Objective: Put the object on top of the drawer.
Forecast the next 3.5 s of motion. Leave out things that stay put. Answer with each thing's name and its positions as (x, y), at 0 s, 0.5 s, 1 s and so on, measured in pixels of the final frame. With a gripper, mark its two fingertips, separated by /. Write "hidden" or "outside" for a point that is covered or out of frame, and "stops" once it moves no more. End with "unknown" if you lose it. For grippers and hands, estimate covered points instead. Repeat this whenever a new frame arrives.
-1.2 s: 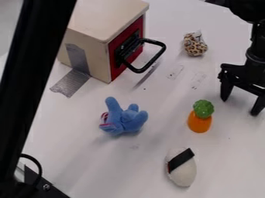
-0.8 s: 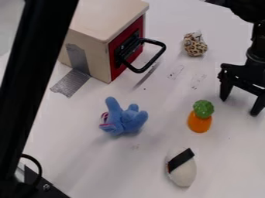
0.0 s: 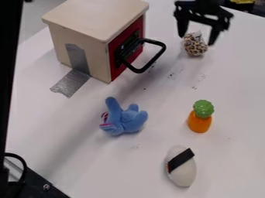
leopard-print plush toy: (195, 44) (196, 44) (195, 43) (187, 41) (185, 21) hidden hidden (115, 8)
black robot gripper: (181, 37)/(210, 45) (174, 36)/(201, 43) (173, 54)/(196, 58) (174, 55)/(187, 57) (172, 39)/(180, 41) (151, 7)/(159, 8) (127, 11)/(135, 13) (104, 23)/(113, 25)

